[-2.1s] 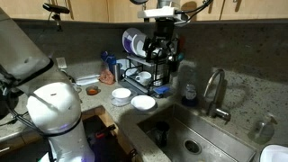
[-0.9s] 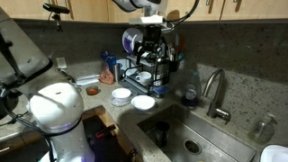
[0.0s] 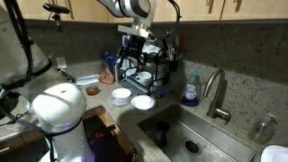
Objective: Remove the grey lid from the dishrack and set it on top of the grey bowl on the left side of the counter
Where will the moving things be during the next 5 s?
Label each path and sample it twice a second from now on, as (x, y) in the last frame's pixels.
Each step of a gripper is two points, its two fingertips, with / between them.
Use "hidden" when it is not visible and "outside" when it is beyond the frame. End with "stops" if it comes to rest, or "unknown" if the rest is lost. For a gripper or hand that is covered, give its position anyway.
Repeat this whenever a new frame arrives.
gripper: (137, 72)/(121, 67) (136, 73)/(121, 68) (133, 73)/(118, 68) (126, 68)/(114, 63) (126, 68)/(114, 64) (127, 62)/(117, 56) (134, 55)/(125, 49) (142, 53)/(133, 47) (144, 57)/(137, 51) (145, 55)/(139, 48) (148, 56)/(143, 50)

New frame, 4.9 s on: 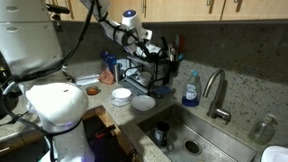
round grey lid: (153, 58) (153, 58) (153, 58) (151, 57) (150, 55) (146, 50) (139, 46) (128, 48) (111, 54) (94, 61) (85, 67)
gripper: (148, 56)/(142, 49) (150, 57)/(147, 53) (149, 56)/(148, 55) (148, 56)/(148, 55) (146, 55)/(145, 54) (144, 49)/(143, 49) (136, 43)/(135, 42) (125, 45)/(124, 45) (109, 51)/(108, 50) (95, 58)/(94, 57) (85, 65)/(84, 63)

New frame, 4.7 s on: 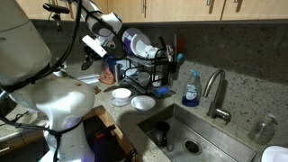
round grey lid: (87, 65) (83, 69) (80, 72) (79, 75) (82, 78) (84, 80) (87, 81) (89, 82) (90, 83) stops
gripper: (89, 61)/(87, 60) (86, 65)/(84, 64) (85, 67)/(83, 66) (82, 73)/(81, 72) (86, 75)/(85, 74) (88, 78)/(87, 77) (89, 81)/(88, 80) (91, 82)/(90, 81) (93, 82)/(93, 81) stops

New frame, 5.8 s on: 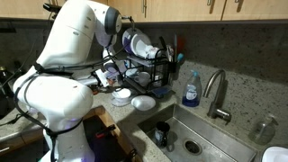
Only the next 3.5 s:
gripper: (94, 87)/(89, 78) (92, 79)/(86, 71) (84, 71)/(76, 62) (77, 72)/(67, 61) (74, 72)/(62, 62) (75, 71)/(63, 62) (83, 69)/(70, 62) (91, 66)/(78, 62)

